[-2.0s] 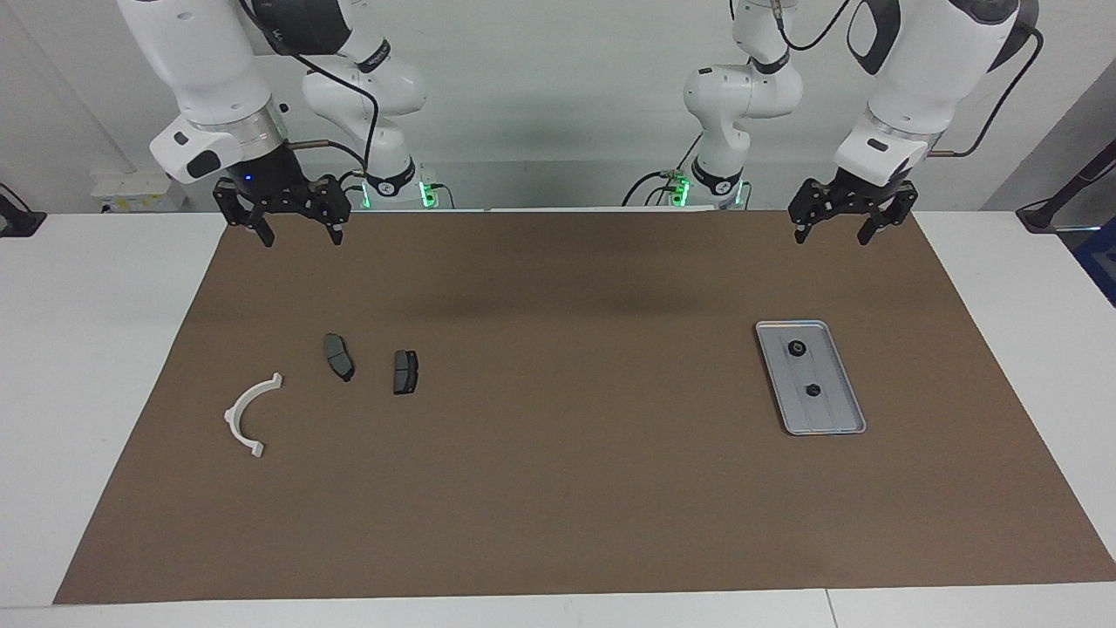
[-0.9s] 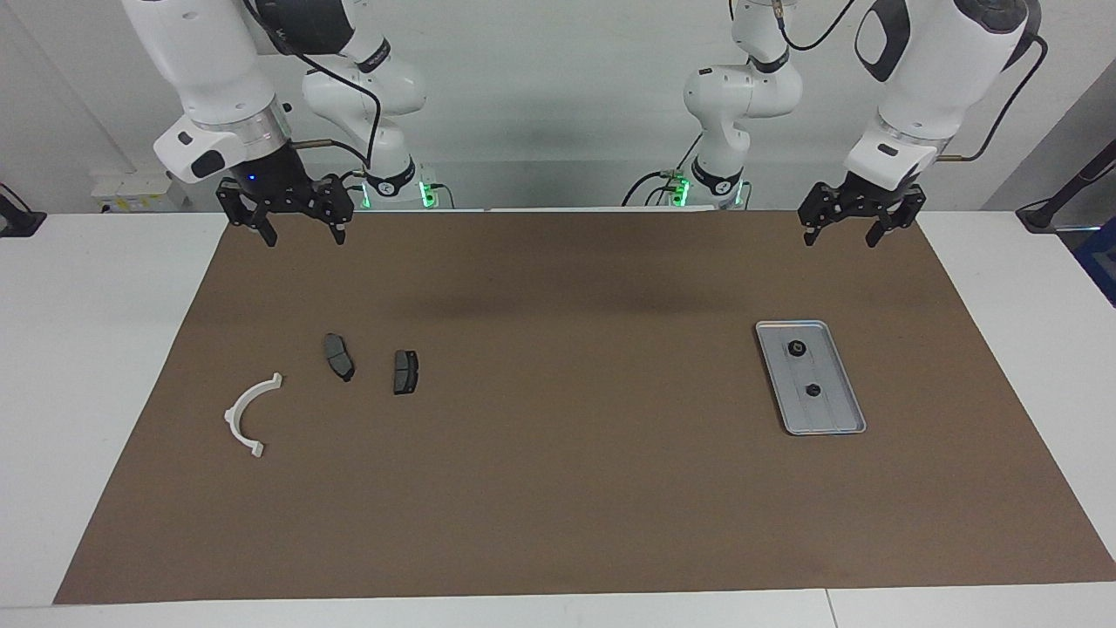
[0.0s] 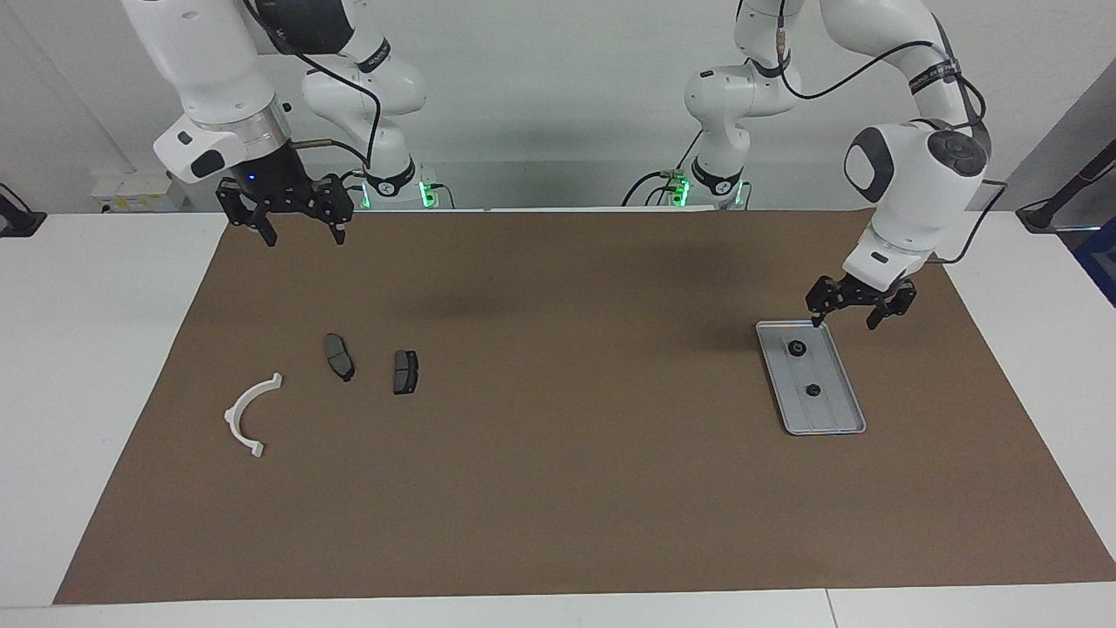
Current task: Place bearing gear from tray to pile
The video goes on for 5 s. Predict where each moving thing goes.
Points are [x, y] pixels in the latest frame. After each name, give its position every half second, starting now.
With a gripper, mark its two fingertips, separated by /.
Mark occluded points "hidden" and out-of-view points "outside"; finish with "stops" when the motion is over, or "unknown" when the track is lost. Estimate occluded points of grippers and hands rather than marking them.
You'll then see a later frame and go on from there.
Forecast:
larger black bearing gear: [797, 347] [797, 347] [797, 347] [797, 347] [797, 347] [797, 347] [797, 347] [796, 346] [791, 340] [709, 327] [636, 321]
robot's left gripper: [819, 324]/[870, 325] [800, 328]/[848, 330] [787, 327]/[833, 328] [782, 333]/[827, 334] [778, 345]/[822, 346] [775, 345]/[819, 346] [779, 348]/[813, 348] [791, 351]/[807, 352] [813, 342]/[831, 341] [701, 328]/[719, 325] [630, 325]/[647, 320]
robot's right gripper: [275, 242]/[338, 240] [274, 242]/[337, 240] [275, 243]/[338, 241] [278, 250]/[340, 248] [282, 267]/[342, 265] [292, 282]/[351, 281] [304, 298]/[360, 297] [317, 314]/[370, 313] stops

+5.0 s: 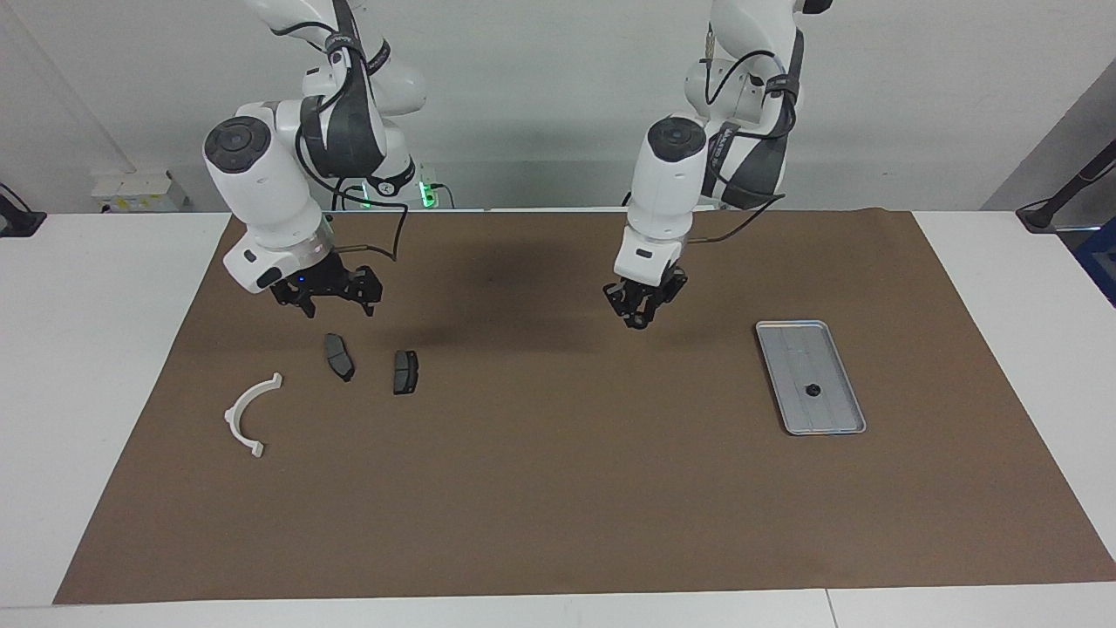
larger black bearing gear: [636, 321] [609, 354] [607, 357] stops
robot's left gripper: [630, 325]/[647, 320] [603, 359]/[618, 353] [600, 362]/[616, 356] [593, 365]/[608, 360] [592, 366]/[609, 360] [584, 370]/[622, 356] [680, 372]/[724, 358] [805, 349]/[856, 341] [870, 332]/[920, 332] [840, 356]/[888, 356] [811, 367]/[856, 368]
robot's right gripper: [314, 314]/[368, 313] [314, 314]/[368, 312] [325, 313]/[379, 311] [325, 313]/[379, 311] [325, 313]/[379, 311] [325, 313]/[379, 311] [369, 308]/[422, 309] [454, 306]/[503, 314] [507, 309]/[552, 322] [544, 317]/[588, 332] [568, 337]/[612, 354]

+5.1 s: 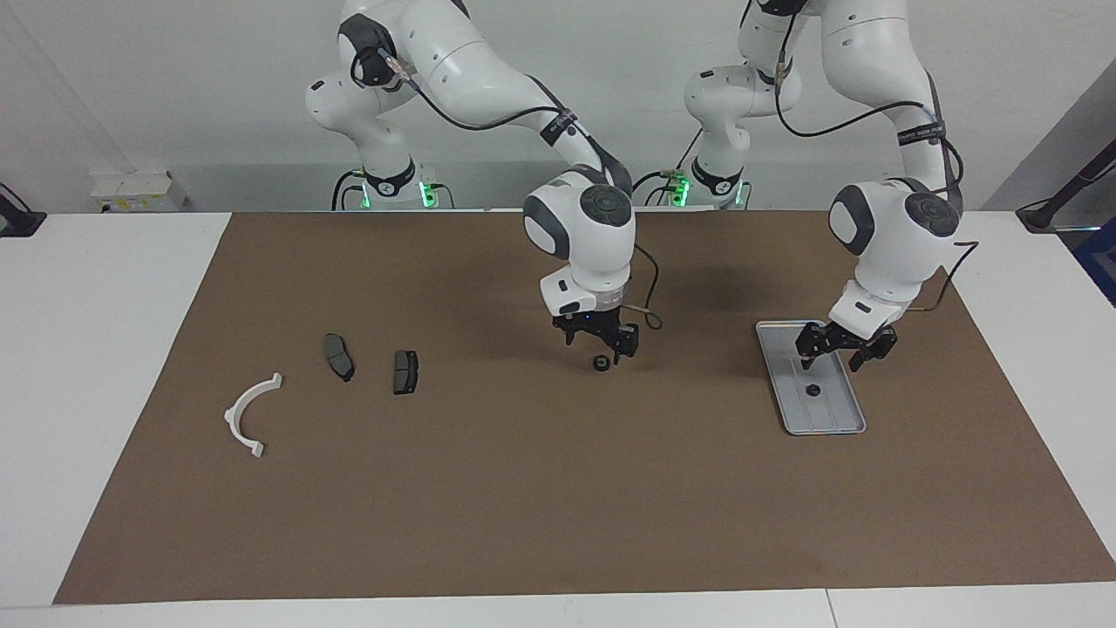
larger black bearing gear: [602, 363] [602, 363] [602, 363] [602, 363] [602, 363] [600, 363] [583, 360] [535, 349] [427, 339] [341, 368] [312, 394]
smaller black bearing gear: [813, 389] [813, 389] [813, 389] [813, 389] [813, 389] [814, 389] [814, 387] [799, 380] [713, 359] [616, 330] [594, 343]
robot's left gripper: [809, 367]/[853, 368] [801, 374]/[844, 375] [800, 381]/[844, 382] [793, 389]/[836, 390] [800, 392]/[828, 393] [808, 393]/[820, 393] [812, 391]/[824, 391] [796, 383]/[808, 383] [705, 364]/[717, 362] [602, 330]/[613, 328] [588, 349]/[600, 346]
robot's right gripper: [572, 344]/[615, 362] [578, 355]/[621, 372] [584, 357]/[628, 373] [582, 361]/[624, 376] [586, 360]/[613, 371] [591, 361]/[606, 367] [581, 361]/[597, 368] [527, 348]/[545, 353] [415, 339]/[437, 339] [328, 366]/[350, 362] [301, 400]/[322, 395]

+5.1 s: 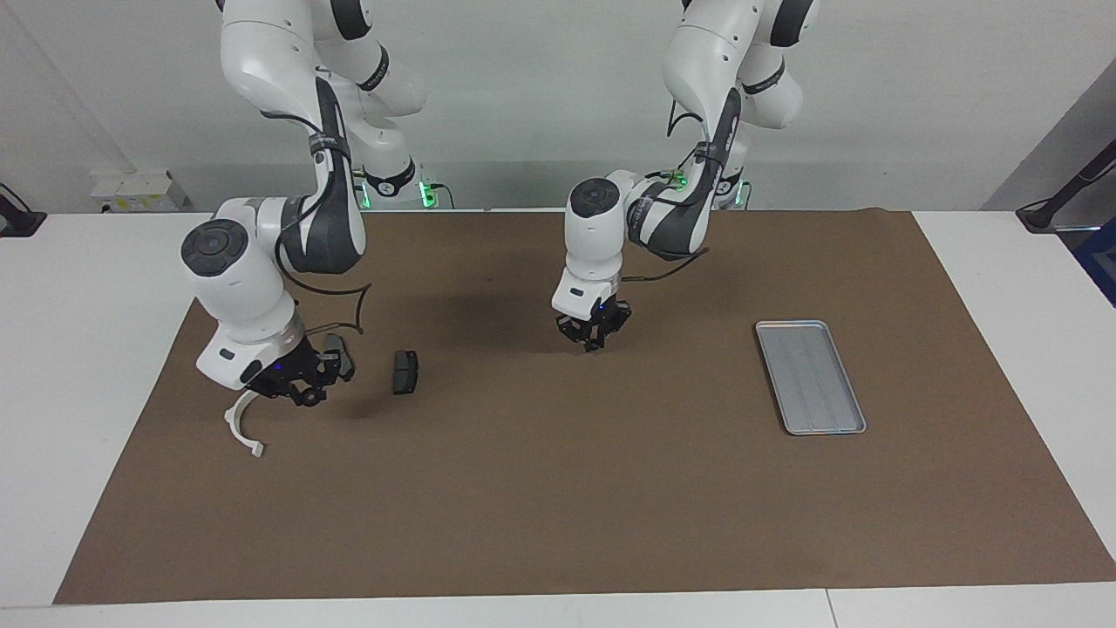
larger black bearing gear: [310, 398] [306, 410] [299, 416] stops
robot's left gripper: [587, 351]/[598, 348] [583, 355]/[594, 352] [581, 357]/[592, 355] [581, 358]/[593, 355] [582, 359]/[626, 348] [740, 315]/[795, 303] [889, 273]/[948, 267] [865, 221]/[925, 217] [862, 225]/[922, 221] [851, 228]/[911, 225] [850, 230]/[909, 227]
robot's right gripper: [300, 401]/[321, 397] [298, 418]/[318, 414] [286, 418]/[305, 414] [290, 424]/[309, 420] [291, 425]/[310, 421] [272, 425]/[325, 413] [329, 375]/[383, 370] [460, 311]/[511, 319] [529, 300]/[577, 309] [551, 315]/[597, 324] [567, 337]/[612, 347]

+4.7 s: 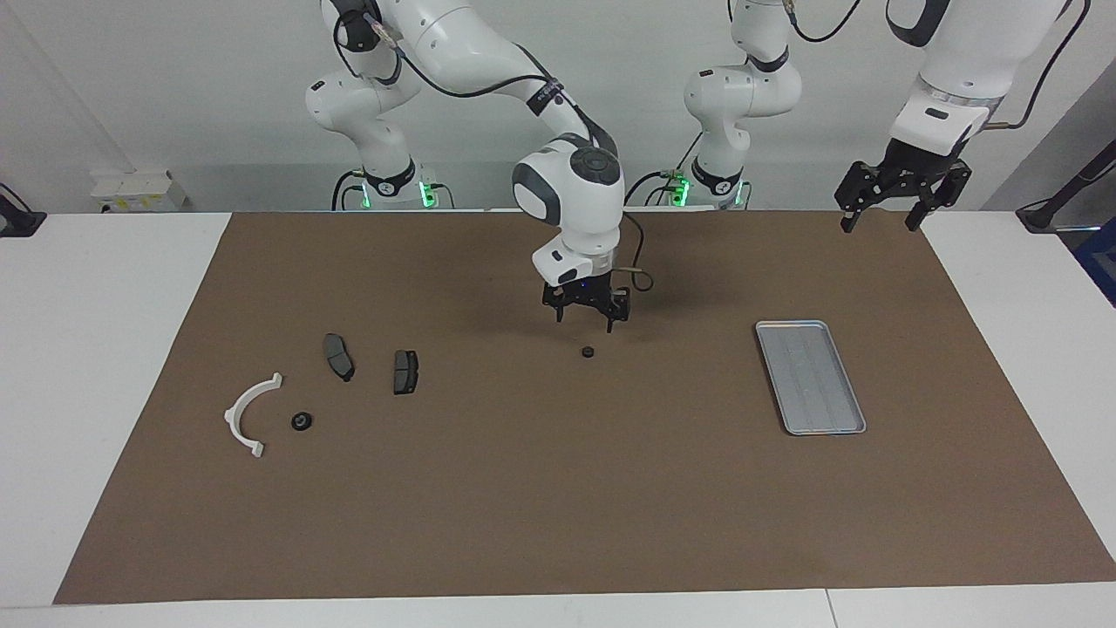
smaller black bearing gear: [588, 351] [588, 351] [588, 351] [588, 351] [587, 352] [584, 352] [556, 348] [495, 339] [402, 359] [363, 389] [357, 412]
robot's right gripper: [562, 321]/[608, 331] [567, 342]/[612, 352] [566, 350]/[605, 360] [568, 351]/[604, 359] [575, 354]/[597, 360] [580, 356]/[591, 359] [568, 354]/[579, 357] [487, 341]/[500, 342] [398, 359]/[412, 358] [348, 395]/[361, 393] [356, 415]/[369, 413]

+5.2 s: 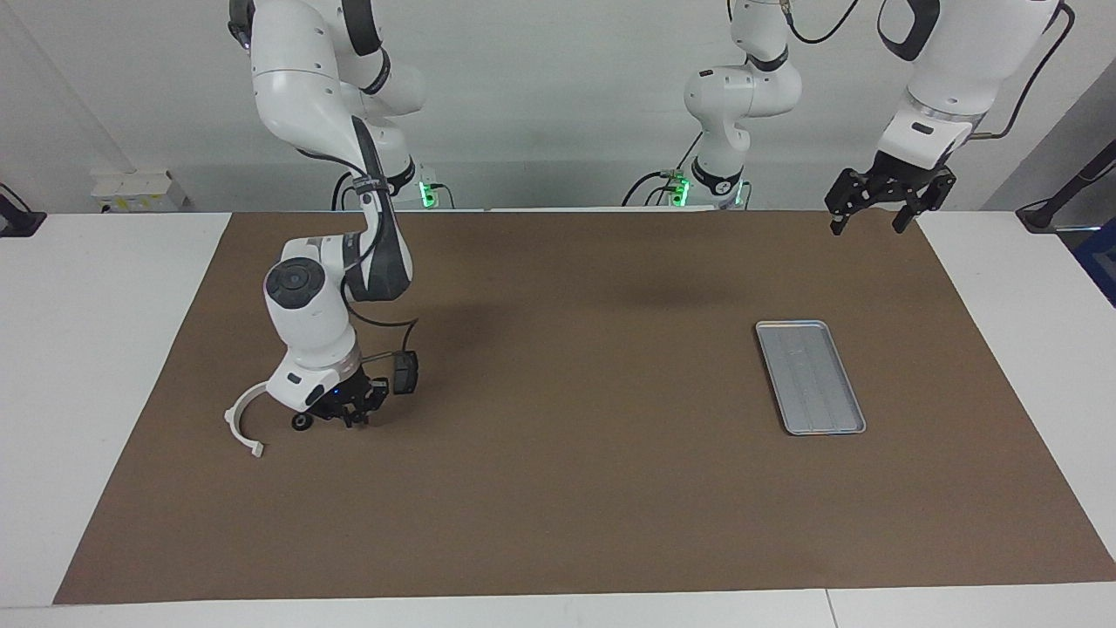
robot's right gripper: [351, 423]/[364, 421] [351, 429]/[364, 427] [345, 430]/[372, 425] [335, 429]/[386, 418] [330, 427]/[382, 416] [320, 423]/[374, 412] [295, 370]/[354, 361] [276, 246]/[340, 239] [279, 214]/[341, 209] stops

